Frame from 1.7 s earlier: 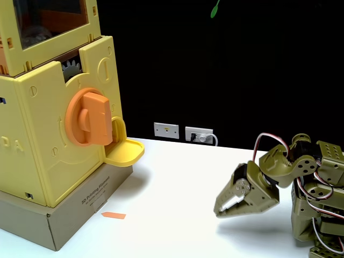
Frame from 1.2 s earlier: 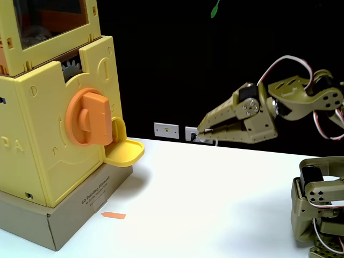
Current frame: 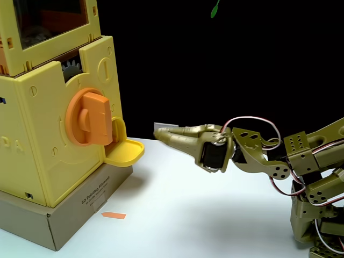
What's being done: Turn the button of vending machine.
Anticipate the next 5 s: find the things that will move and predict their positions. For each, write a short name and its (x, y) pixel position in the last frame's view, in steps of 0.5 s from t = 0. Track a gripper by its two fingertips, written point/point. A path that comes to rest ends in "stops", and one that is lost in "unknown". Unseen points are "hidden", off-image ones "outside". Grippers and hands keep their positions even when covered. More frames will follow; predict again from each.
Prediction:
gripper: (157, 129)/(157, 129) (137, 135)/(131, 145) (121, 132)/(109, 139) (111, 119)/(97, 124) (104, 114)/(92, 118) (99, 114)/(90, 118) (98, 117)/(95, 118) (98, 124)/(96, 120) (96, 126)/(98, 121) (95, 123)/(98, 121) (97, 132)/(105, 124)

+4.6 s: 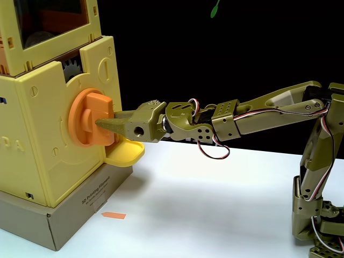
gripper: (96, 123)/(98, 121) (99, 129)/(108, 119) (147, 126)/(149, 92) (155, 117)/(138, 111) (126, 117)/(103, 122) (109, 119)/(92, 123) (105, 117)/(95, 120) (103, 119)/(100, 120) (101, 122)/(99, 120) (100, 123)/(100, 116) (101, 120)/(104, 115)

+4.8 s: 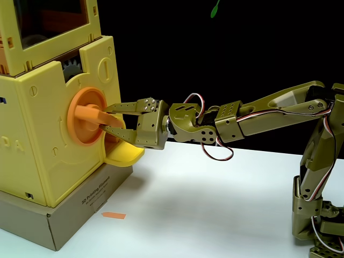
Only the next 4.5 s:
gripper: (101, 122)/(102, 115) (104, 119)/(107, 116) (104, 119)/(107, 116) (106, 122)/(118, 109) (137, 112)/(143, 100) (171, 101)/(171, 101) (181, 133)/(181, 133) (199, 181)/(199, 181) (218, 211)/(218, 211) (222, 219)/(222, 219)

